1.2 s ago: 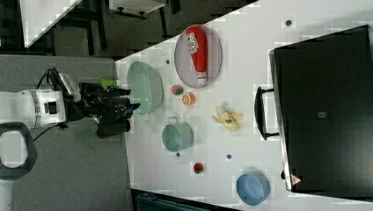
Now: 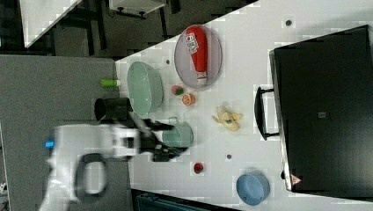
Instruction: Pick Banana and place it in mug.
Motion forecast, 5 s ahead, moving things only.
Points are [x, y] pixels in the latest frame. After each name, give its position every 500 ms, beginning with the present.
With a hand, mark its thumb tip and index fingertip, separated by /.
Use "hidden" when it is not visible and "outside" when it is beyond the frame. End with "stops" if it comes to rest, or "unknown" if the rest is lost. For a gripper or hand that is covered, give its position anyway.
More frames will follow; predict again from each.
peeled toy banana: [228, 119] [228, 119] [228, 119] [228, 119] [228, 118] [221, 117] [184, 120] [160, 127] [143, 133] [138, 135] [141, 137]
black robot hand: [173, 127]/[188, 149] [189, 123]/[207, 136] [207, 122]/[226, 130] [228, 127]/[245, 134] [225, 126]/[239, 131] [215, 126]/[226, 128] [177, 132]/[192, 133] [154, 137]/[168, 139] [137, 141]/[151, 143] [132, 143]/[144, 146] [128, 144]/[141, 146]

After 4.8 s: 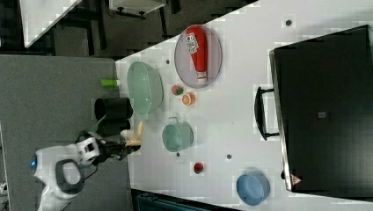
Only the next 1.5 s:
peeled toy banana: [135, 136] [151, 139] [168, 141] [175, 142]
black robot hand: [129, 144]/[140, 147] [128, 144]/[142, 145] [127, 144]/[144, 143] [110, 130]/[131, 141]

